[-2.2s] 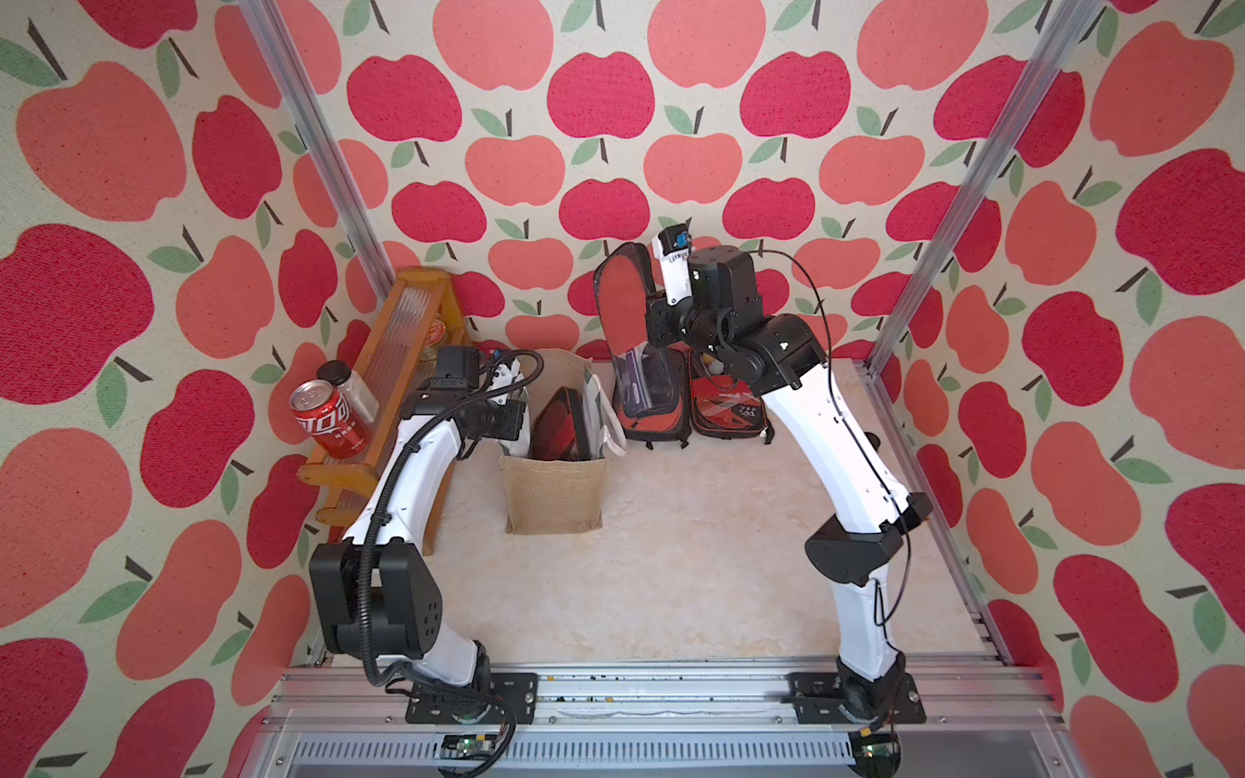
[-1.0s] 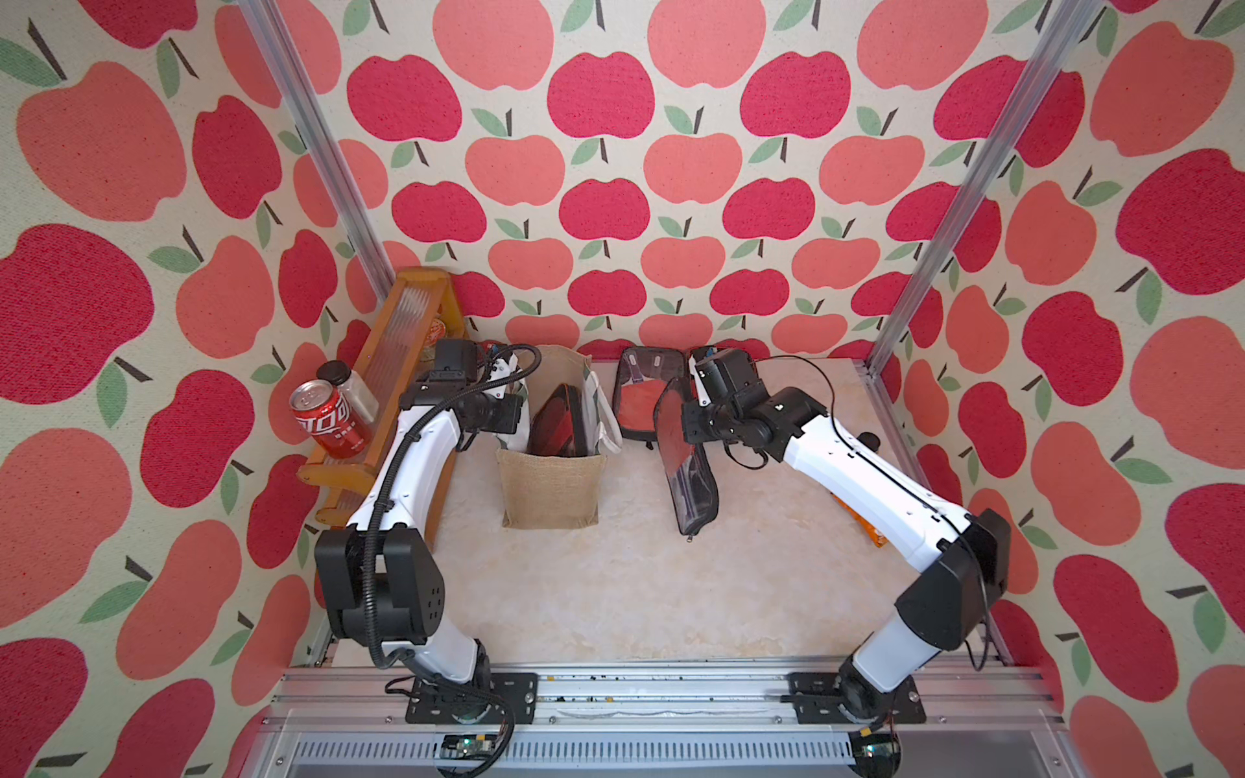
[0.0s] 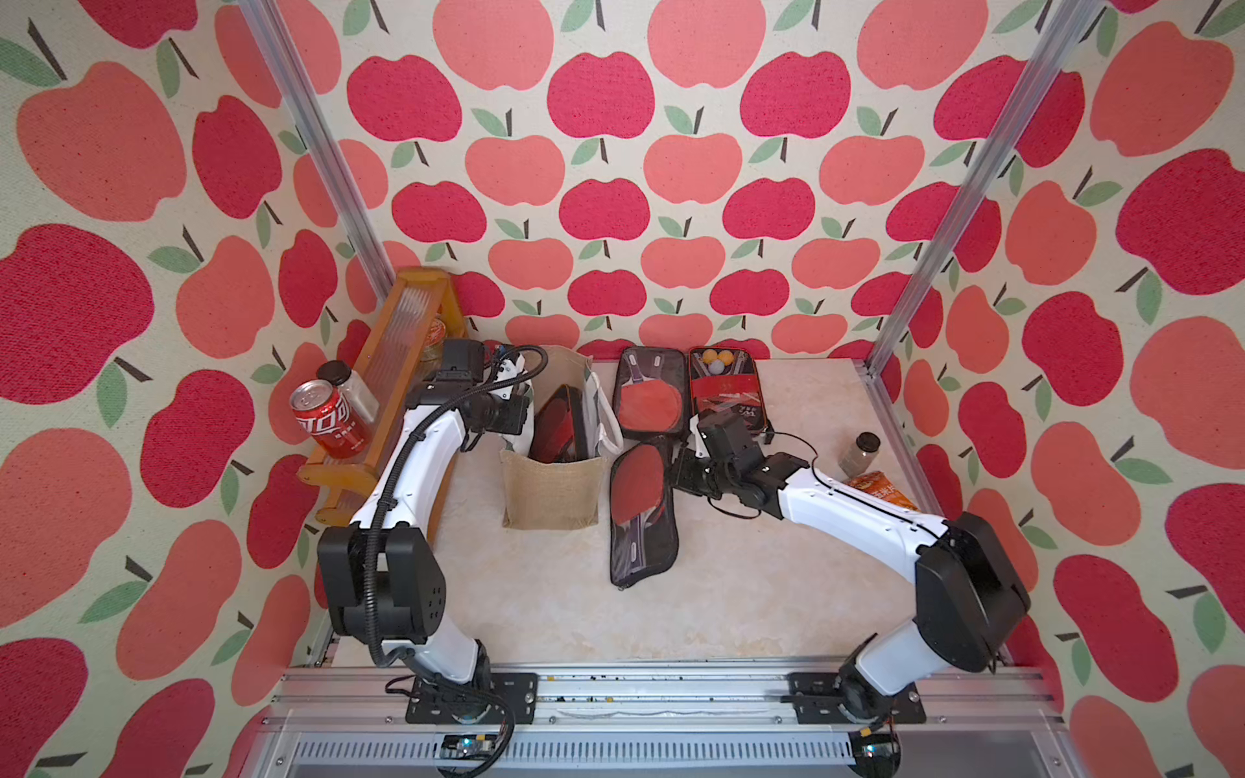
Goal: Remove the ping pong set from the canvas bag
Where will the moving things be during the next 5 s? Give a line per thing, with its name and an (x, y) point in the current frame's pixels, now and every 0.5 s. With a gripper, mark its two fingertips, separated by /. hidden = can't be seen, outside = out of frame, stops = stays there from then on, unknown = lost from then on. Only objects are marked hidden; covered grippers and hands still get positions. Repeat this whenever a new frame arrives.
clear case with red paddles: (642, 513) (641, 540) (640, 547) stops
robot's left gripper: (524, 416)/(525, 416) (526, 416)/(527, 417) (528, 417)/(529, 417) (528, 417)/(529, 417) (530, 417)/(531, 417) (532, 417)/(533, 417) (534, 417)/(535, 417) (541, 420)/(542, 420) (548, 421)/(549, 422) stops
robot's right gripper: (666, 473)/(667, 474) (683, 521)/(685, 521) (677, 521)/(679, 522) (672, 521)/(694, 530) (655, 465)/(683, 473) (614, 417)/(641, 420) (566, 393)/(576, 393) (553, 415)/(580, 411) (568, 421)/(597, 415) (573, 431)/(602, 424) (567, 444)/(593, 438)

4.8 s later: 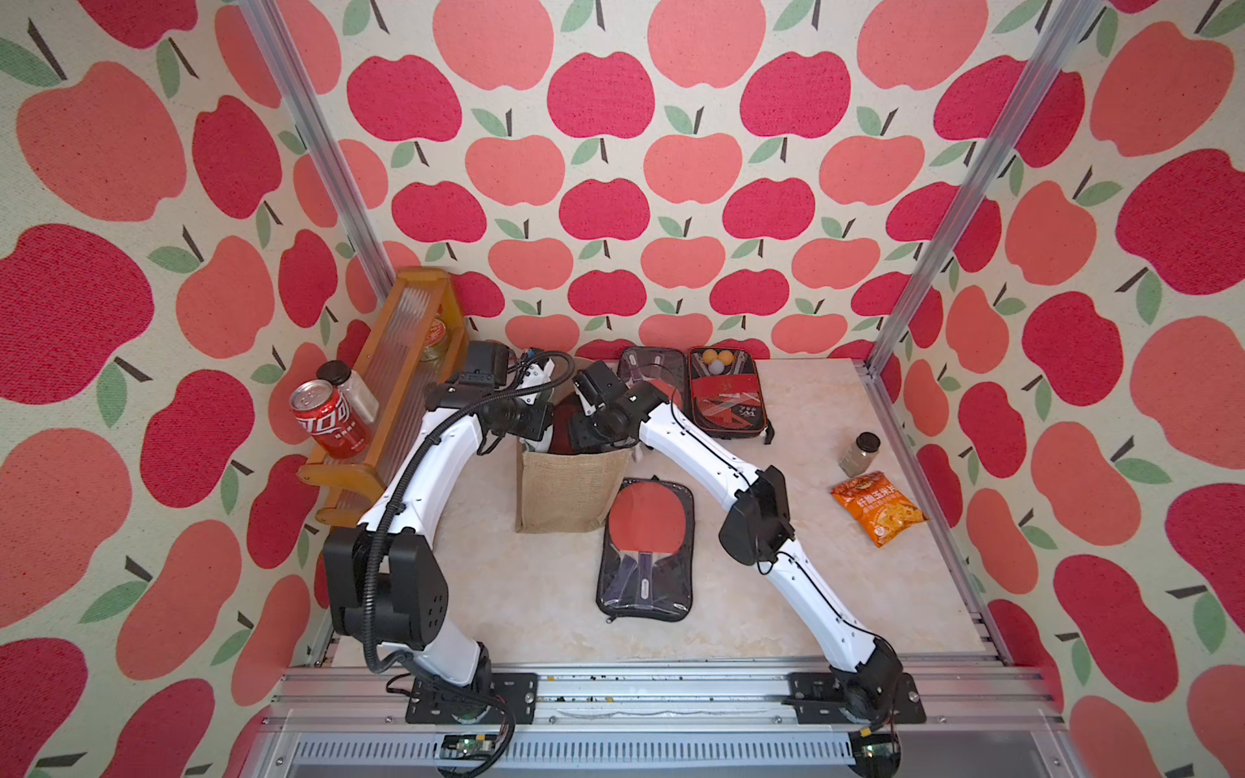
red paddle case with balls: (572, 443) (572, 443) (574, 442) (570, 434) (570, 426) (576, 414) (580, 403) (589, 373) (621, 340) (678, 352) (731, 402)
robot's left gripper: (550, 420)/(551, 421) (549, 423)/(550, 423) (549, 425)/(550, 425) (532, 421)/(533, 421) stops
robot's right gripper: (570, 439)/(599, 432) (559, 436)/(567, 435) (558, 437)/(568, 436) (564, 429)/(575, 427) (568, 419)/(579, 416) (569, 401)/(580, 398) (571, 389)/(582, 385) (588, 350)/(600, 347) (618, 327)/(631, 323) (676, 323)/(690, 319) (741, 376)/(755, 375)

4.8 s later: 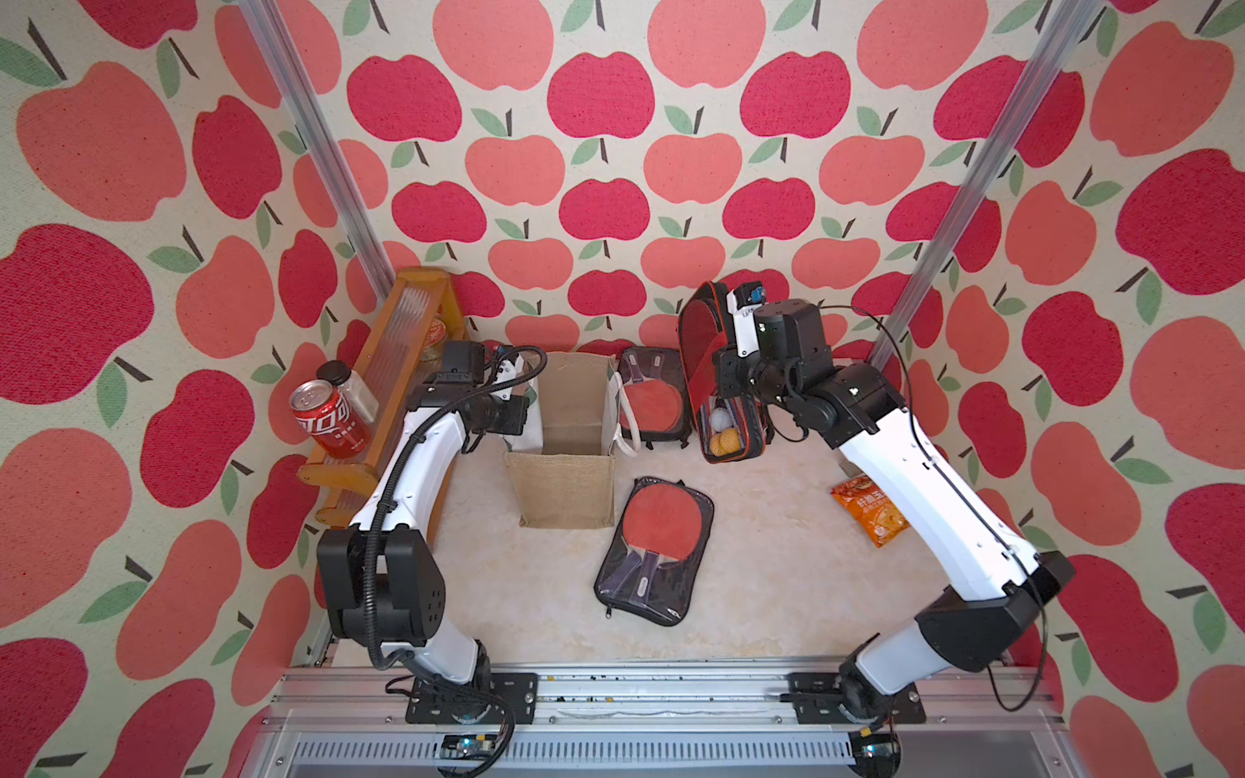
red paddle case with balls: (718, 373) (751, 445) (774, 505) (754, 513) (735, 505) (734, 501) (747, 507) (751, 515) (755, 513) (749, 513) (744, 513)
robot's right gripper: (714, 355)/(728, 353) (768, 425)/(782, 425) (777, 484)/(789, 486) (756, 492)/(767, 495) (737, 477)/(748, 480) (728, 470)/(739, 472) (751, 474)/(762, 477) (757, 494)/(766, 498) (766, 491)/(773, 496) (763, 493)/(772, 502) (761, 496)/(778, 510)

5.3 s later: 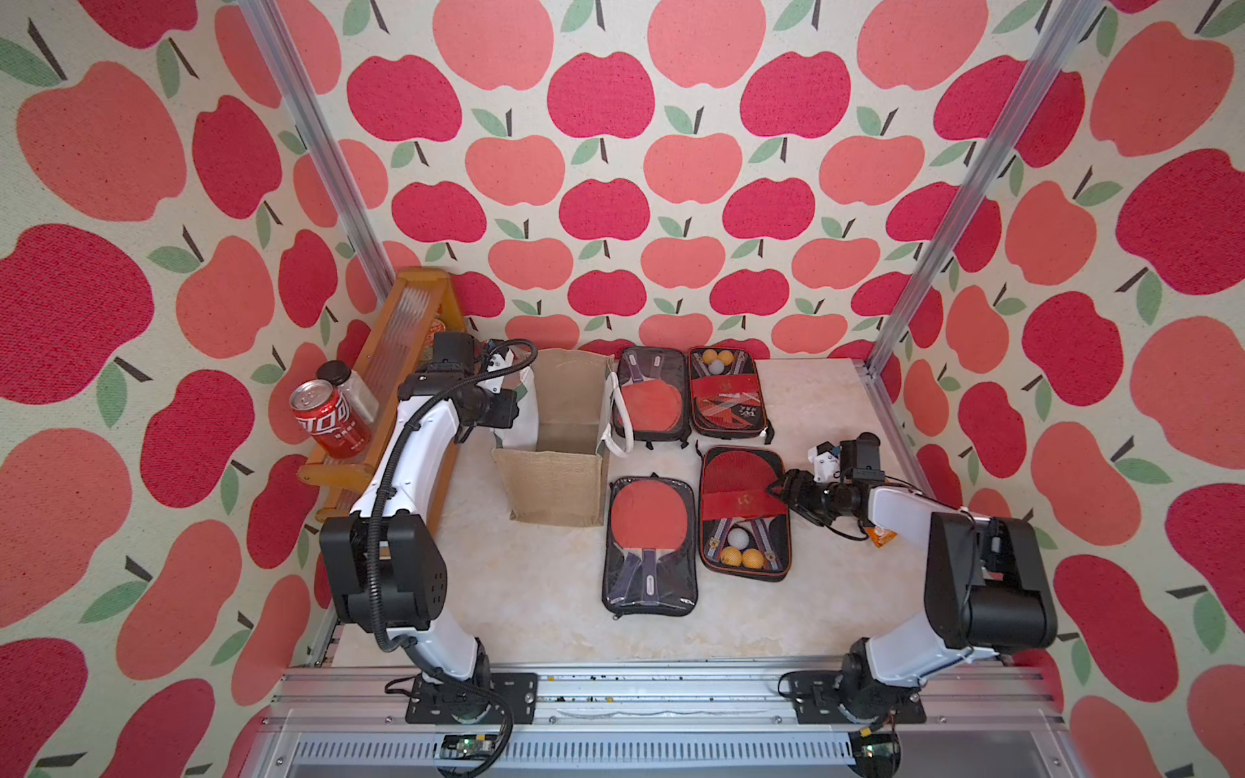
robot's left gripper: (509, 411)/(518, 412) (501, 392)/(522, 395) (448, 399)/(486, 394) (459, 426)/(494, 420) (468, 457)/(510, 448) (469, 451)/(510, 441) (459, 449)/(502, 438) (459, 470)/(501, 460) (468, 473)/(512, 468) (467, 473)/(510, 468) unknown
robot's right gripper: (767, 489)/(788, 505) (775, 455)/(804, 466) (776, 443)/(809, 450) (775, 444)/(808, 450) (776, 471)/(820, 474) (797, 466)/(847, 465) (814, 462)/(864, 465) (805, 472)/(853, 475) stops

